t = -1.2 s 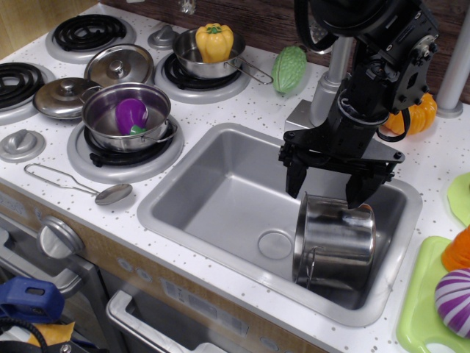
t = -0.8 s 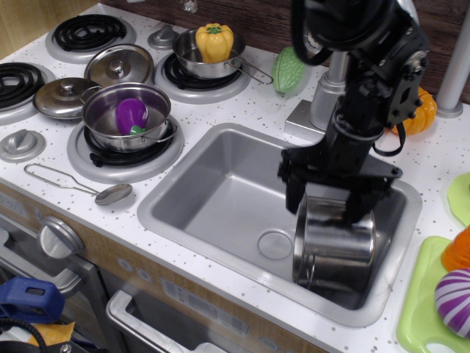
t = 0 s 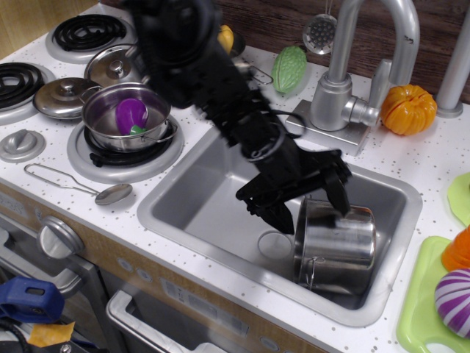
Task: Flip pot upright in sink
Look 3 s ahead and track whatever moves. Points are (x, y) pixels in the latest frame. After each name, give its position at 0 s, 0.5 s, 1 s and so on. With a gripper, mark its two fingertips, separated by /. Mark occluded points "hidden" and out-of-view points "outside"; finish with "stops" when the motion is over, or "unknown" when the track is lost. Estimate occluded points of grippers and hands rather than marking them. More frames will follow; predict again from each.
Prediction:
tall steel pot: (335, 247) (337, 248) (336, 249) (300, 236) (265, 223) (257, 223) (267, 232)
black robot gripper: (291, 233)/(344, 215) (310, 240)/(365, 214) (332, 244)/(373, 223) (313, 235)/(343, 223) (295, 225)/(314, 223) (280, 222)/(308, 226) (268, 223)/(319, 232)

